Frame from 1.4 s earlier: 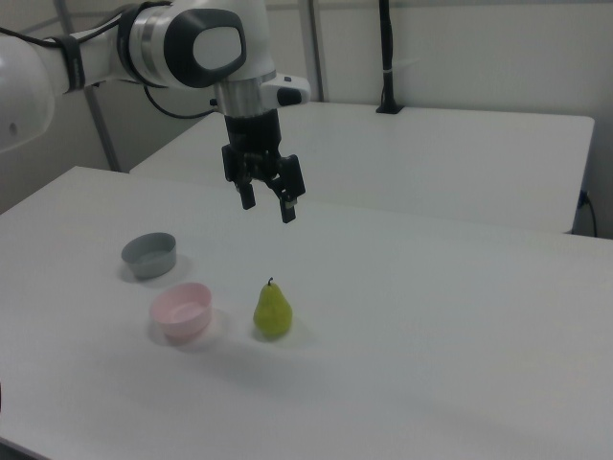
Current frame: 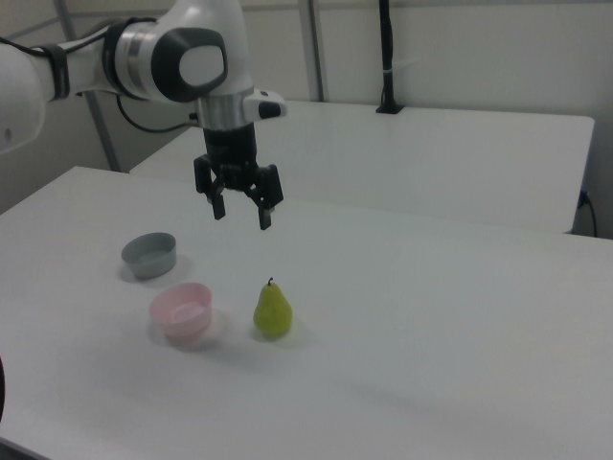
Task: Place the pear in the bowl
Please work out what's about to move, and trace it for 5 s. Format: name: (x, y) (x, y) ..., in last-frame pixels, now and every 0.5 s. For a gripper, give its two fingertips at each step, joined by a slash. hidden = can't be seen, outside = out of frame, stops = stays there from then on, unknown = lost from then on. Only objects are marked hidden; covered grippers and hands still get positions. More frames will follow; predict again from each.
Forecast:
green pear: (273, 311) (273, 311) (273, 311) (274, 311) (269, 290) (258, 242) (200, 235) (174, 250) (174, 280) (178, 298) (183, 300)
gripper: (265, 227)/(223, 218) (290, 275)/(248, 269) (288, 304)/(247, 300) (290, 314)/(251, 311) (288, 308)/(258, 306) (272, 251)/(242, 249) (216, 238)/(185, 238) (181, 251)/(151, 252) (187, 292)/(157, 293) (189, 301)/(158, 301) (194, 290)/(154, 291)

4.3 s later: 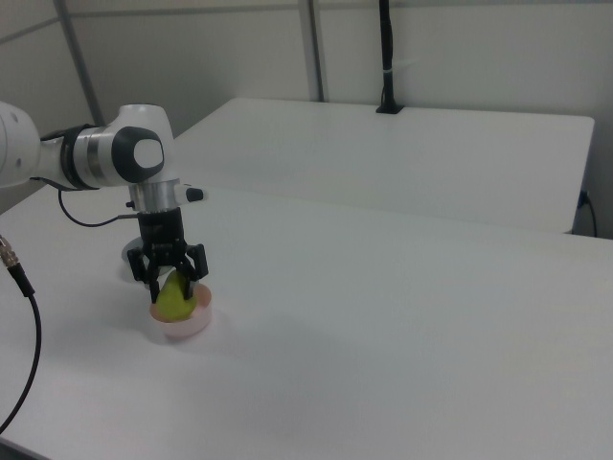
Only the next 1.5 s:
green pear: (176, 297) (181, 299) (186, 301) (190, 303)
gripper: (189, 301)/(159, 302) (194, 295)/(153, 296) (198, 260)/(158, 260) (238, 213)/(197, 207)

